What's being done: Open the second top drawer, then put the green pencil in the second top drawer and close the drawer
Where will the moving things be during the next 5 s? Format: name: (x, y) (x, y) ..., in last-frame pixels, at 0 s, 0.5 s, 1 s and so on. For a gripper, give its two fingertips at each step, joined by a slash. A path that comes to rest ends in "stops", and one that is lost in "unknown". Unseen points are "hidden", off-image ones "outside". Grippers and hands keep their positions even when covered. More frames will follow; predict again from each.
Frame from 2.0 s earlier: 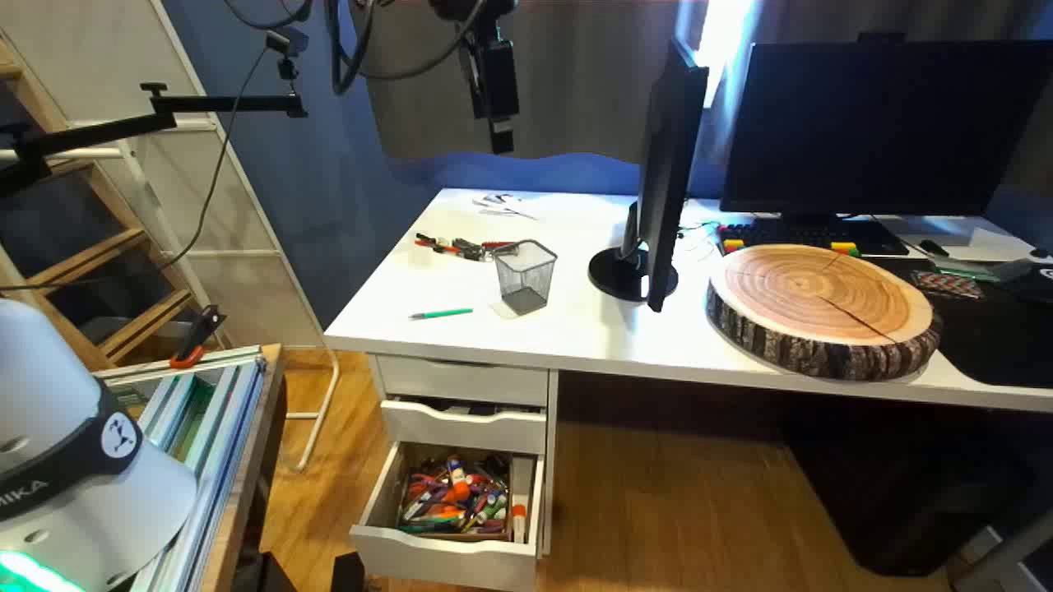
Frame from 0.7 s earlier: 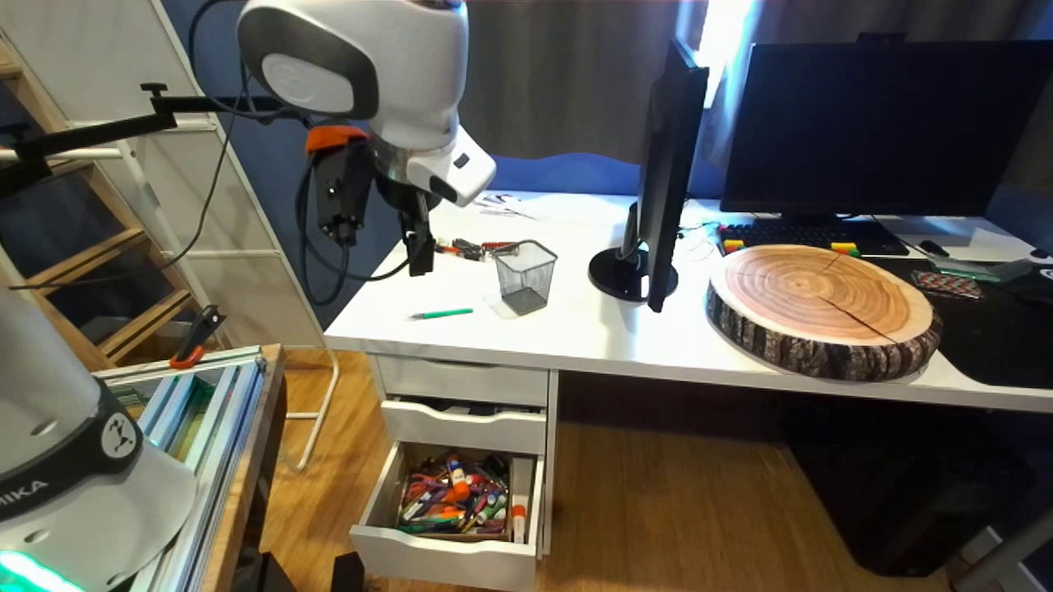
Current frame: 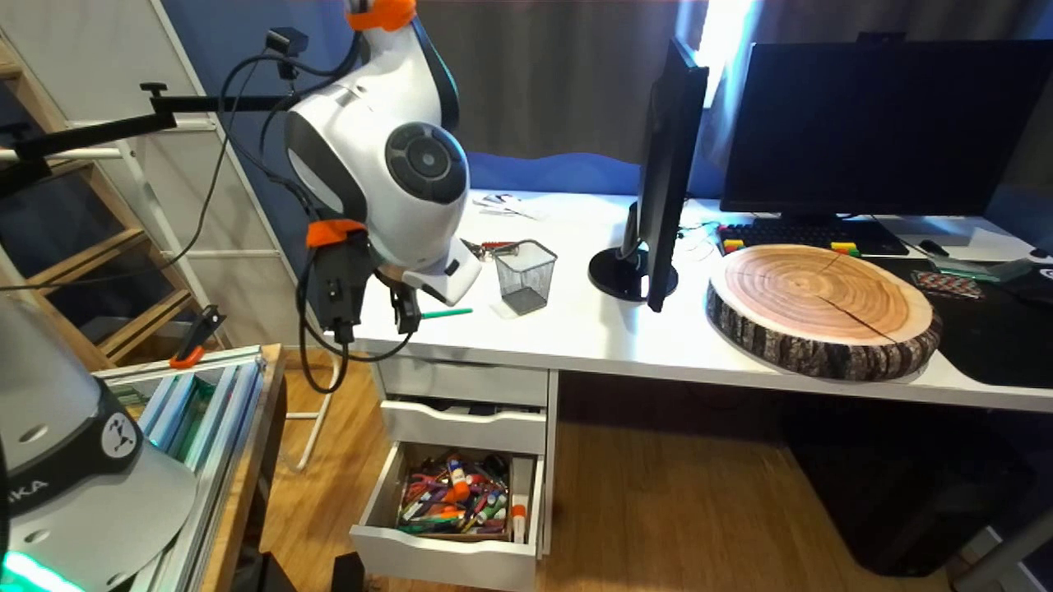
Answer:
gripper: (399, 319)/(390, 267) (404, 326)/(398, 273) (406, 357)/(402, 303) (432, 392)/(426, 341) (457, 426)/(448, 377) (461, 431)/(453, 382) (466, 433)/(460, 385) (477, 450)/(473, 402) (465, 449)/(464, 403) (478, 449)/(478, 403) (476, 448)/(476, 413)

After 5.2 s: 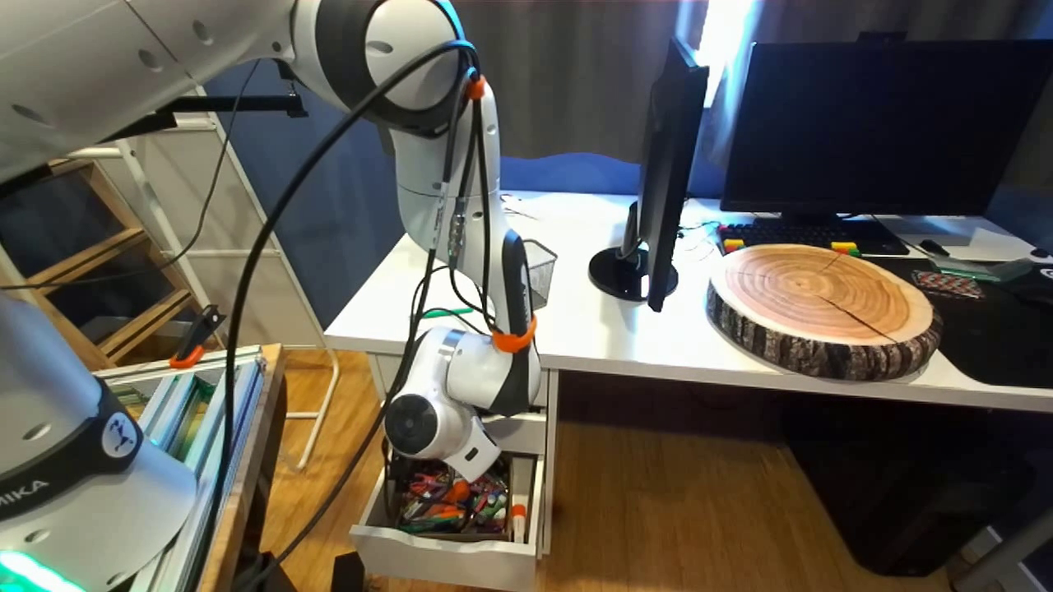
white drawer: (464, 424) (464, 424) (463, 428) (458, 441) (455, 451) (453, 456) stops
gripper: (477, 439)/(477, 413) (477, 431)/(478, 414) (475, 437)/(476, 419) (469, 460)/(470, 443) (463, 483)/(464, 466) (459, 496)/(460, 479) (462, 515)/(464, 479) (475, 504)/(472, 449) (478, 449)/(465, 399) (453, 380)/(432, 339) (435, 336)/(413, 299)

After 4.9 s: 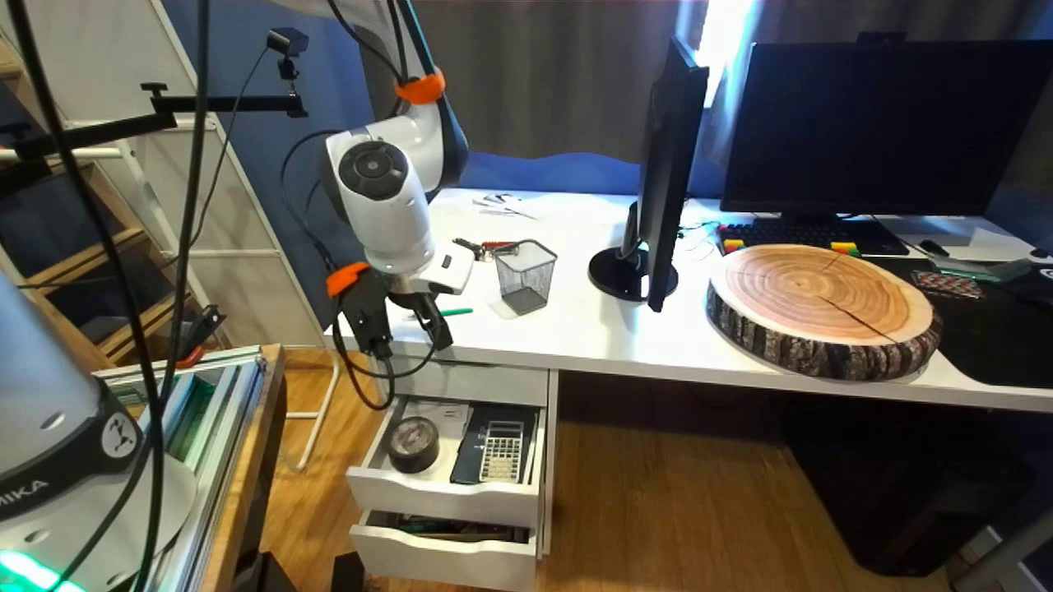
green pencil: (441, 314) (441, 314) (441, 314) (441, 314) (443, 318) (447, 326) (454, 344) (450, 363) (445, 384) (443, 459) (443, 459)
gripper: (439, 344)/(416, 306) (436, 314)/(413, 280) (440, 301)/(417, 271) (454, 320)/(434, 291) (455, 325)/(445, 310) (460, 324)/(456, 318) (466, 344)/(464, 339) (467, 366)/(465, 360) (458, 375)/(455, 366) (456, 381)/(447, 351) (447, 385)/(433, 345)

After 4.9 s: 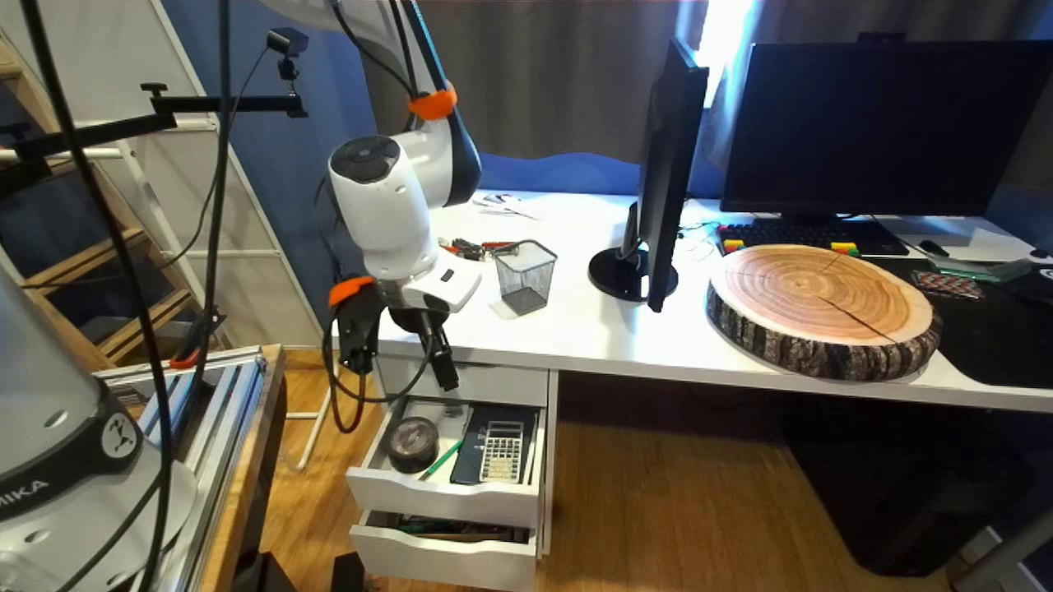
gripper: (450, 384)/(436, 344) (433, 385)/(418, 342) (427, 379)/(414, 334) (437, 400)/(423, 349) (459, 421)/(445, 369) (474, 449)/(459, 398) (466, 477)/(451, 431) (480, 487)/(473, 469) (479, 497)/(479, 495) (480, 504)/(479, 502) (479, 493)/(479, 491)

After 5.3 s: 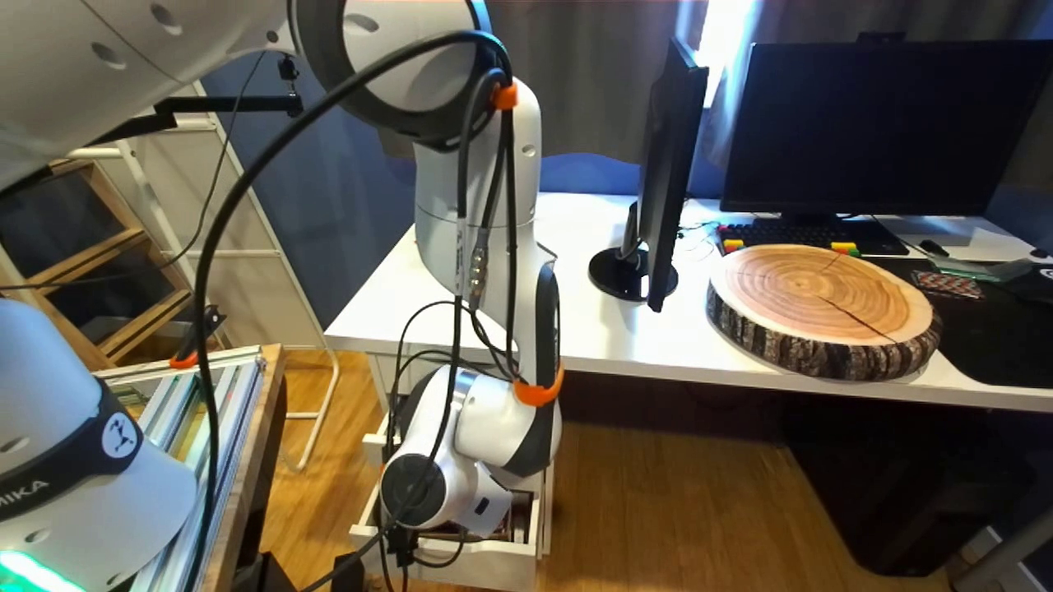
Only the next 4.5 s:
white drawer: (457, 444) (461, 434) (464, 426) stops
gripper: (476, 469)/(475, 467) (472, 443)/(471, 441) (464, 420)/(464, 418) (462, 417)/(462, 415) (463, 414)/(463, 413) (466, 422)/(466, 418) (457, 428)/(454, 398) (447, 429)/(438, 376) (431, 416)/(419, 359) (421, 396)/(407, 338)

